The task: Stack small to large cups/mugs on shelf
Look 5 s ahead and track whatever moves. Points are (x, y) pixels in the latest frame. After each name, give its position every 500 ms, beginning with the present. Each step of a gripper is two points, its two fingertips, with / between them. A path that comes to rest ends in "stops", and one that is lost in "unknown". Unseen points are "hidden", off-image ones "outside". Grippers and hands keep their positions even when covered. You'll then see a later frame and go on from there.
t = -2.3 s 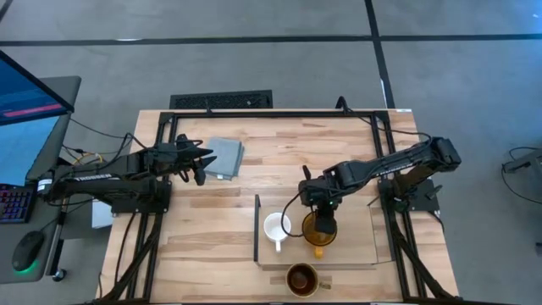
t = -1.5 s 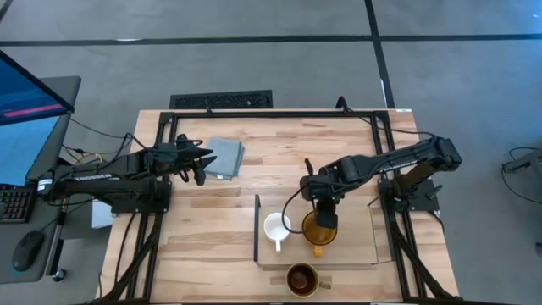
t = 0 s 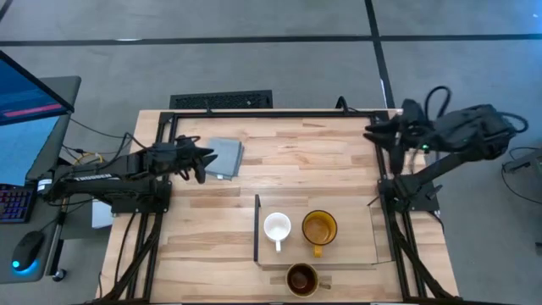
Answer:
robot's left gripper: (215, 151)/(218, 155) (216, 147)/(219, 152) (218, 150)/(220, 155) (219, 152)/(221, 158) (220, 158)/(222, 163) (220, 159)/(221, 164) (219, 161)/(220, 167) stops
robot's right gripper: (364, 136)/(366, 129) (363, 198)/(360, 188) (331, 243)/(329, 232) (322, 276)/(321, 267) (319, 302)/(316, 293) (304, 275)/(299, 267) (289, 251)/(285, 242) (288, 255)/(281, 238) (296, 252)/(285, 238) (298, 260)/(286, 246) (298, 272)/(285, 259)

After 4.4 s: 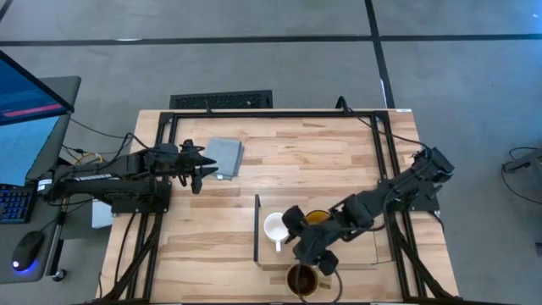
robot's right gripper: (296, 258)/(285, 243) (298, 270)/(285, 257) (299, 275)/(288, 262) (298, 276)/(287, 262) (293, 274)/(285, 259) (292, 275)/(284, 260) (293, 275)/(285, 260) (294, 277)/(286, 263) (292, 272)/(290, 268) (292, 271)/(291, 269) (295, 268)/(294, 266)

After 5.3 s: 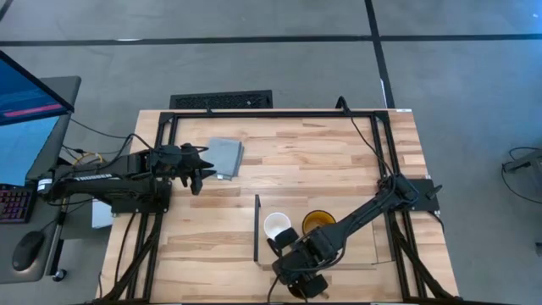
olive-brown ceramic mug: (304, 282) (304, 282) (300, 273) (308, 250) (321, 217) (331, 181) (354, 187) (361, 212) (360, 228) (359, 232) (358, 232)
robot's right gripper: (294, 270)/(293, 268) (294, 268)/(293, 266) (285, 267)/(284, 265) (305, 235)/(305, 232) (319, 198)/(319, 196) (336, 166)/(336, 164) (363, 172)/(364, 170) (364, 199)/(365, 198) (364, 216)/(365, 215) (363, 220)/(364, 217) (362, 222)/(365, 215)

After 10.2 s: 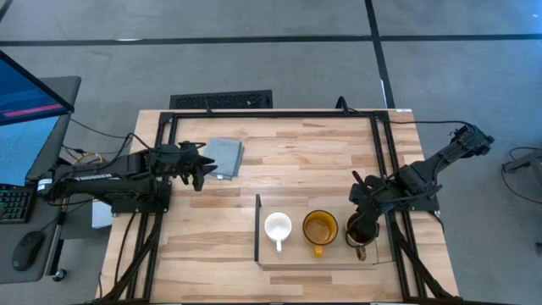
robot's left gripper: (216, 161)/(218, 166) (216, 161)/(218, 166) (216, 161)/(218, 166) (216, 161)/(218, 166) (216, 161)/(218, 166) (216, 161)/(218, 166) (216, 161)/(218, 166) (216, 161)/(218, 166) (216, 161)/(218, 166) (216, 161)/(218, 166) (221, 151)/(222, 156)
robot's right gripper: (356, 217)/(357, 211) (356, 221)/(358, 210) (355, 221)/(358, 208) (355, 220)/(357, 207) (354, 219)/(356, 206) (355, 219)/(357, 205) (354, 217)/(356, 203) (356, 223)/(357, 209) (356, 223)/(357, 209) (355, 207)/(356, 192) (356, 156)/(359, 139)

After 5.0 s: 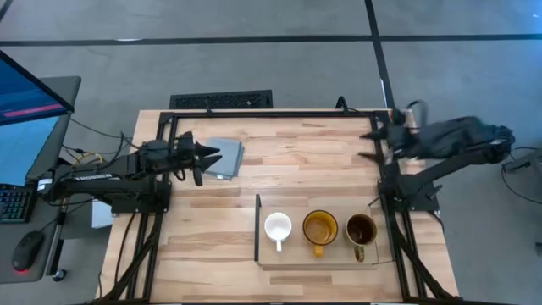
robot's left gripper: (221, 151)/(222, 156) (222, 150)/(222, 157) (211, 134)/(214, 140) (198, 130)/(201, 135) (194, 134)/(197, 138) (194, 134)/(197, 139) (196, 136)/(199, 141) (197, 138)/(200, 143) stops
robot's right gripper: (356, 156)/(359, 139) (383, 147)/(384, 129) (376, 138)/(383, 125) (379, 132)/(387, 120) (366, 138)/(374, 128) (357, 136)/(366, 128) (351, 134)/(359, 127) (353, 131)/(360, 125) stops

